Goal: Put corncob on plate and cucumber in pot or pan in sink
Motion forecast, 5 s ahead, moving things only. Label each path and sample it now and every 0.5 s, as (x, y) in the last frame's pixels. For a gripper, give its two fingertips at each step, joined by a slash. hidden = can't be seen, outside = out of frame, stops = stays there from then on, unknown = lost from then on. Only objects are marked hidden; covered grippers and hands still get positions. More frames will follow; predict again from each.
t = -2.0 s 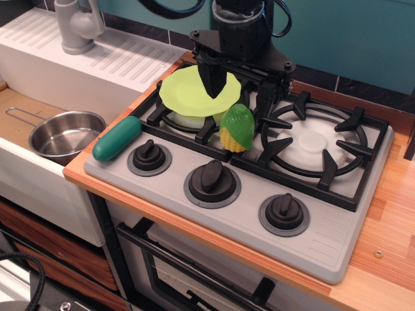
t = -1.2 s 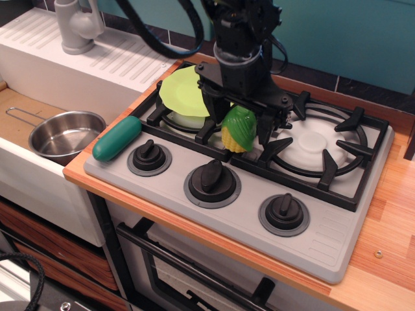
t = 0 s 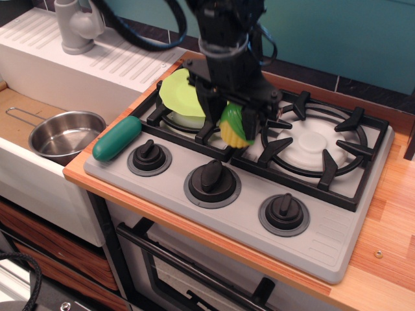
toy corncob: (236, 124) (231, 94) (207, 66) (200, 65) (195, 65) stops
black robot gripper: (214, 123)/(250, 139) (207, 92)/(242, 109) (186, 65)/(215, 80) (177, 56)/(210, 72) (169, 49)/(205, 67) (163, 47)/(200, 66) (137, 49)/(173, 71) (110, 39)/(152, 64) (115, 50)/(156, 77) (104, 73)/(144, 102) (93, 97)/(133, 126)

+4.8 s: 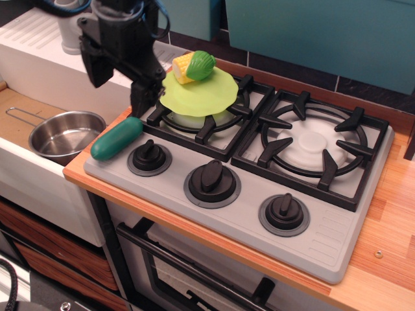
green toy cucumber: (117, 139) (117, 139) (117, 139) (115, 139) (106, 138) (100, 139) (92, 135) (79, 121) (72, 105) (76, 122) (69, 133)
black robot gripper: (97, 87)/(137, 117) (90, 108)/(128, 137) (91, 118)/(128, 146) (93, 126)/(126, 153) (94, 129)/(119, 149) (92, 130)/(113, 147) (85, 126)/(106, 143) (74, 111)/(95, 128) (68, 97)/(87, 112) (59, 77)/(81, 99) (54, 83)/(75, 105)

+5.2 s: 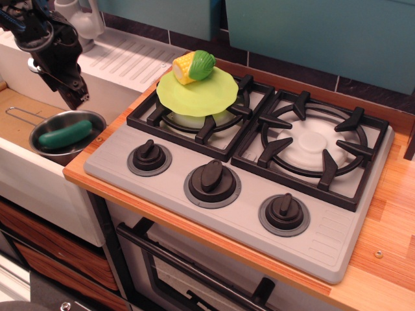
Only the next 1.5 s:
black robot gripper: (53, 89)/(73, 110) (45, 55)/(77, 84) (43, 43)/(76, 74) (41, 32)/(75, 63)

